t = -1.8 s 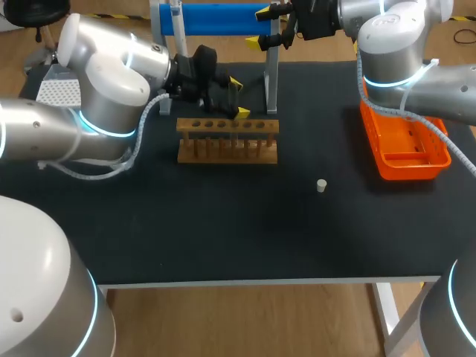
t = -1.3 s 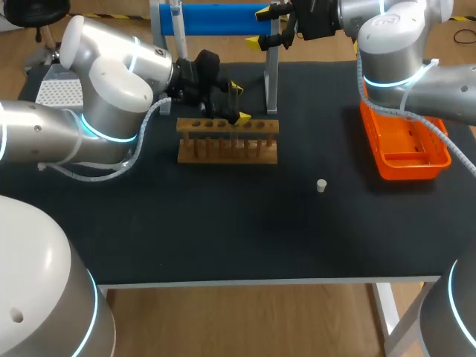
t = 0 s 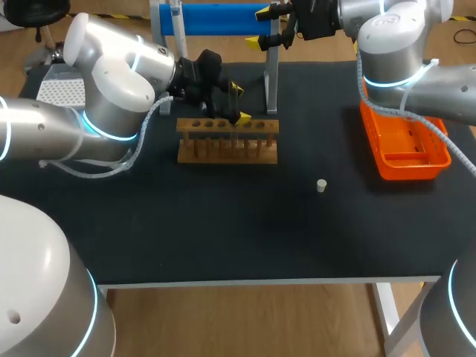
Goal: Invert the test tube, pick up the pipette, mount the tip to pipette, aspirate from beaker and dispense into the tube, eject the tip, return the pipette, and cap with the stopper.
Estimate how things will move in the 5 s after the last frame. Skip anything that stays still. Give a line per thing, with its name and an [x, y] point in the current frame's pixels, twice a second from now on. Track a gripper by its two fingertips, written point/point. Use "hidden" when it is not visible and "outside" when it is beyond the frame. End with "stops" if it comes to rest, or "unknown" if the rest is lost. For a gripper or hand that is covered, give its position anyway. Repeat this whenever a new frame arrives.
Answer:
robot's right gripper: [245, 42]/[253, 19] [245, 42]/[253, 19] [245, 42]/[253, 19] [265, 55]/[273, 32] [310, 86]/[319, 63] [334, 130]/[344, 106] [336, 161]/[344, 136] [333, 177]/[340, 151] [328, 186]/[335, 159] [326, 191]/[333, 164] [321, 193]/[328, 167]

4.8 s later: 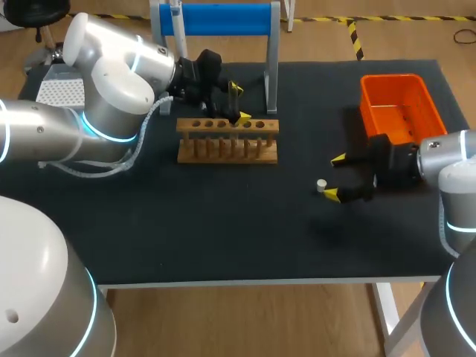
robot's right gripper: [323, 193]/[329, 166] [318, 194]/[325, 168] [314, 196]/[322, 170] [312, 196]/[320, 174] [313, 193]/[320, 176] [314, 191]/[319, 178] [314, 190]/[318, 179] [314, 190]/[318, 179] [315, 188]/[318, 181] [315, 187]/[317, 182] [312, 181]/[314, 176]

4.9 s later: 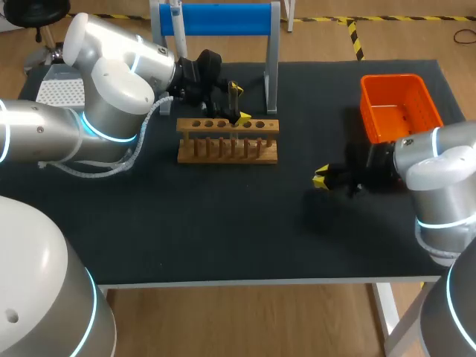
small white stopper: [318, 181] [315, 161] [306, 129] [306, 123] [305, 123] [292, 111] [275, 96] [260, 86] [249, 79] [242, 76] [240, 75]
robot's right gripper: [313, 182]/[314, 177] [313, 167]/[314, 161] [301, 130]/[301, 124] [301, 124]/[301, 118] [300, 124]/[300, 118] [286, 110]/[286, 105] [269, 94]/[268, 89] [253, 85]/[253, 80] [243, 79]/[243, 74] [237, 76]/[237, 71] [234, 76]/[234, 71]

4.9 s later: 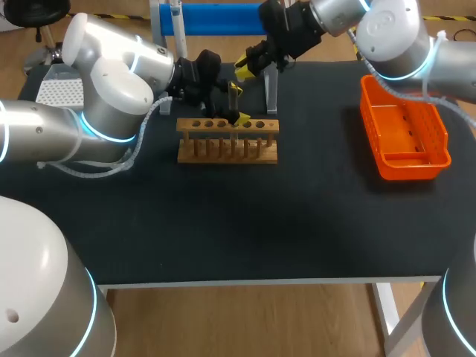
small white stopper: [240, 75] [237, 75] [234, 77] [234, 79] [234, 81] [233, 80] [233, 79] [233, 78] [232, 78] [232, 79] [234, 83]
robot's right gripper: [235, 76]/[234, 71] [232, 76]/[232, 71] [229, 77]/[229, 73] [229, 80]/[228, 76] [229, 83]/[228, 78] [229, 80]/[229, 75] [228, 79]/[228, 74] [227, 80]/[227, 75] [227, 79]/[226, 74] [227, 80]/[226, 75] [228, 85]/[228, 81]

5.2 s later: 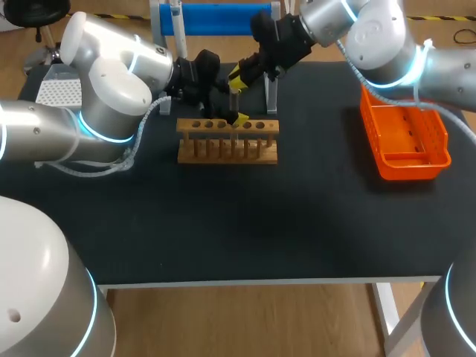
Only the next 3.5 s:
robot's right gripper: [229, 88]/[228, 83] [233, 94]/[233, 78] [246, 88]/[243, 69] [243, 75]/[243, 74] [234, 73]/[234, 73] [227, 75]/[227, 75] [226, 79]/[226, 79] [227, 71]/[227, 71]

